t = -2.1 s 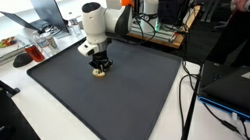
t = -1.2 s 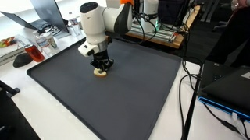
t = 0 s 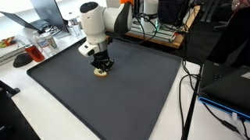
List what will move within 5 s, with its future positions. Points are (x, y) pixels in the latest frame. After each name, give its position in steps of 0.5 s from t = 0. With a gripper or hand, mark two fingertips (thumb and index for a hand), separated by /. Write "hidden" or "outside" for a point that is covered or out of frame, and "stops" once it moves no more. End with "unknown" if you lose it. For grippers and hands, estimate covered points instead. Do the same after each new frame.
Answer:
human hand: (236, 7)/(233, 10) outside outside outside outside outside outside outside outside (242, 21)/(229, 31) (233, 17)/(222, 26)
gripper: (105, 72)/(106, 72) (103, 71)/(110, 71) (99, 66)/(114, 66) (100, 63)/(114, 63) (95, 60)/(111, 62) (94, 56)/(111, 63) (100, 54)/(116, 63) (103, 60)/(118, 68) (90, 63)/(107, 71) (85, 67)/(101, 72) (80, 68)/(94, 71)

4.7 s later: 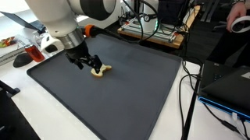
human hand: (242, 21)/(229, 31) (226, 13)/(216, 23) (220, 3)/(210, 12) outside outside outside outside outside outside outside outside
gripper: (83, 68)/(98, 72) (78, 68)/(91, 68) (76, 66)/(87, 64) (80, 67)/(90, 64) (86, 65)/(94, 62) (93, 59)/(100, 56) (97, 51)/(104, 49) (101, 46)/(111, 46) (106, 44)/(118, 45) (107, 42)/(121, 45) (109, 31)/(125, 37)

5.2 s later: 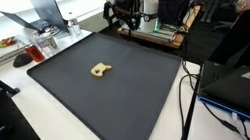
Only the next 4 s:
gripper: (111, 29)/(128, 36) (102, 37)/(120, 45) (88, 46)/(105, 54) (82, 50)/(97, 58) (78, 52)/(90, 58) (80, 53)/(90, 59) (83, 43)/(94, 48) (90, 34)/(103, 37) (94, 32)/(107, 34)

